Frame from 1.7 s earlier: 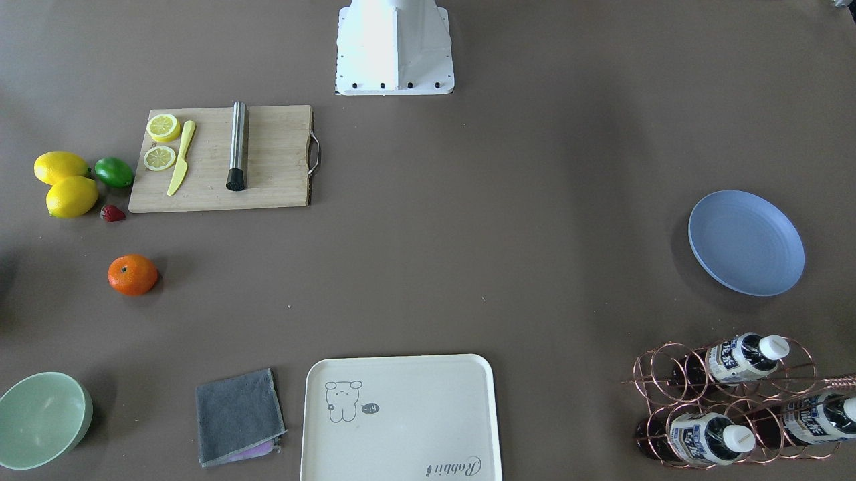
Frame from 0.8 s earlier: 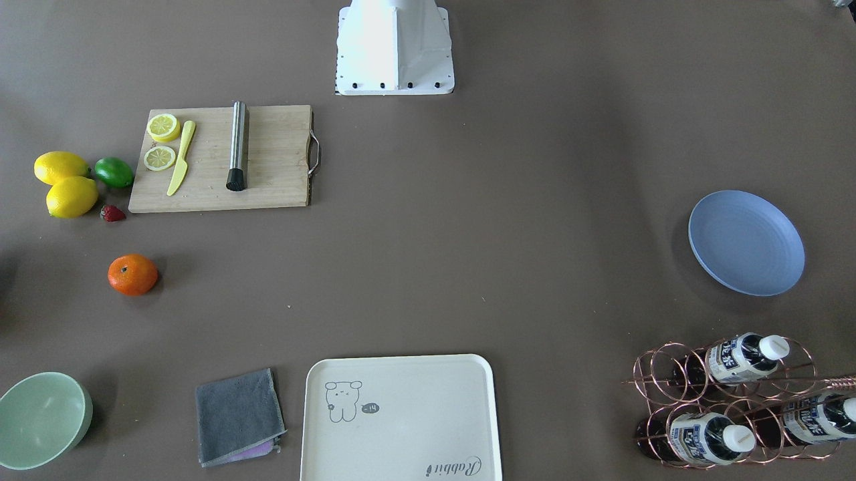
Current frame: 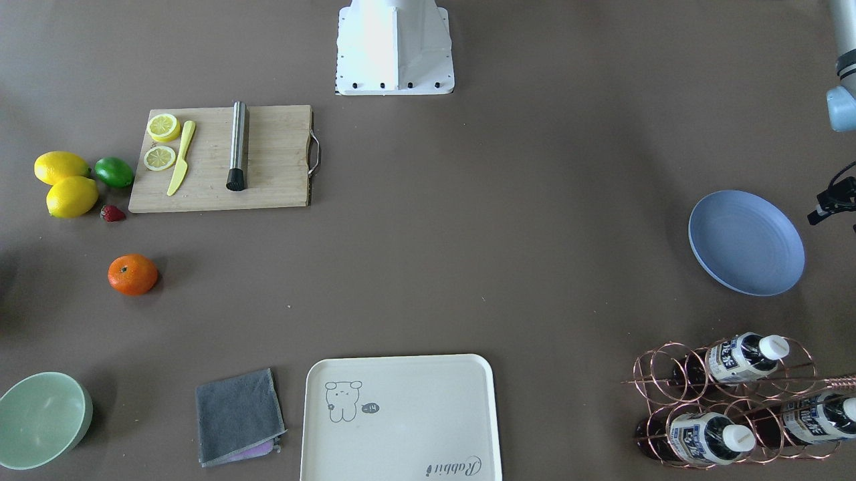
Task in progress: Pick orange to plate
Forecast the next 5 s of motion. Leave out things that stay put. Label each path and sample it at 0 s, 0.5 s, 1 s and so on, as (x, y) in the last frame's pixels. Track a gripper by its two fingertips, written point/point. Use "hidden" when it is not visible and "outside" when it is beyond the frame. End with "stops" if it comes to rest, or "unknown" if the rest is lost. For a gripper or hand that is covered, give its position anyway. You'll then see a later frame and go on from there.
blue plate: (746, 242) (746, 242) (744, 239) (737, 230) (730, 221) (703, 213) (661, 207) (555, 202) (449, 197) (404, 200) (397, 209)
robot's left gripper: outside/(814, 220) (815, 235)/(774, 225) (805, 232)/(766, 222) (797, 229)/(769, 222) (781, 224)/(778, 223) (778, 219)/(776, 218) (715, 205)/(713, 204) (601, 196)/(599, 196) (492, 189)/(490, 189) (446, 188)/(445, 188) (448, 199)/(446, 199)
robot's right gripper: outside outside outside outside outside outside outside outside (70, 256)/(13, 256) (122, 270)/(69, 268) (136, 266)/(85, 265)

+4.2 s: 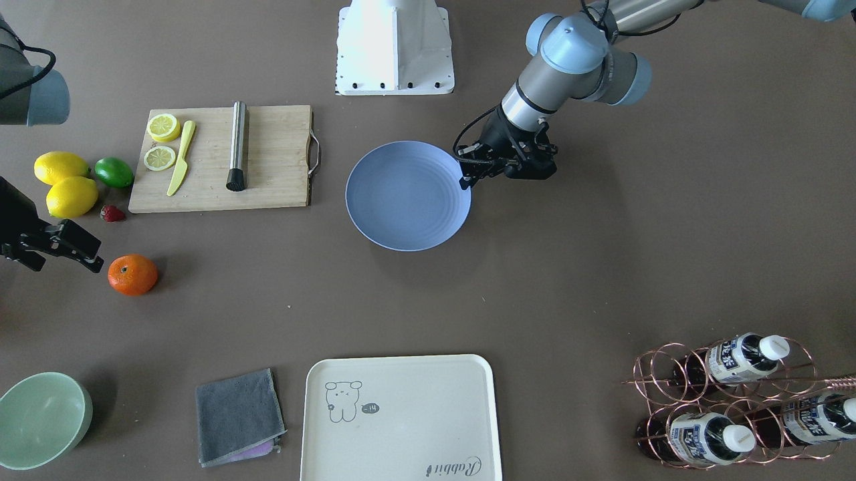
blue plate: (408, 195) (401, 204) (394, 212) stops
orange: (132, 274) (132, 274) (132, 274) (135, 273) (140, 272) (145, 270) (204, 258) (278, 238) (347, 214) (392, 200) (387, 207)
robot's left gripper: (466, 185)/(464, 185) (445, 193)/(444, 193) (451, 200)/(445, 200) (475, 202)/(436, 204) (476, 202)/(437, 203) (491, 205)/(450, 205) (594, 220)/(550, 212) (718, 203)/(669, 195) (791, 193)/(745, 190) (807, 184)/(763, 183) (808, 184)/(764, 184)
robot's right gripper: (98, 268)/(44, 266) (129, 268)/(77, 267) (142, 267)/(90, 266) (154, 275)/(103, 274) (163, 277)/(113, 276) (167, 274)/(126, 275) (221, 261)/(181, 262) (331, 229)/(292, 232) (401, 197)/(364, 203) (414, 200)/(378, 206) (407, 211)/(371, 216)

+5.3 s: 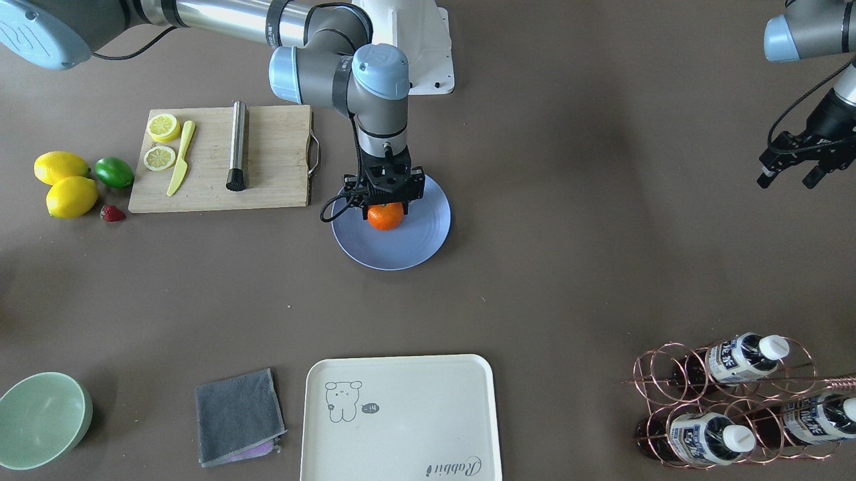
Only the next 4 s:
robot's left gripper: (808, 185)/(763, 185) (806, 187)/(762, 186) (800, 182)/(756, 179) (855, 177)/(802, 168) outside outside stops
robot's right gripper: (406, 214)/(368, 218) (415, 208)/(367, 215) (333, 197)/(276, 202) (83, 230)/(12, 240) outside outside stops

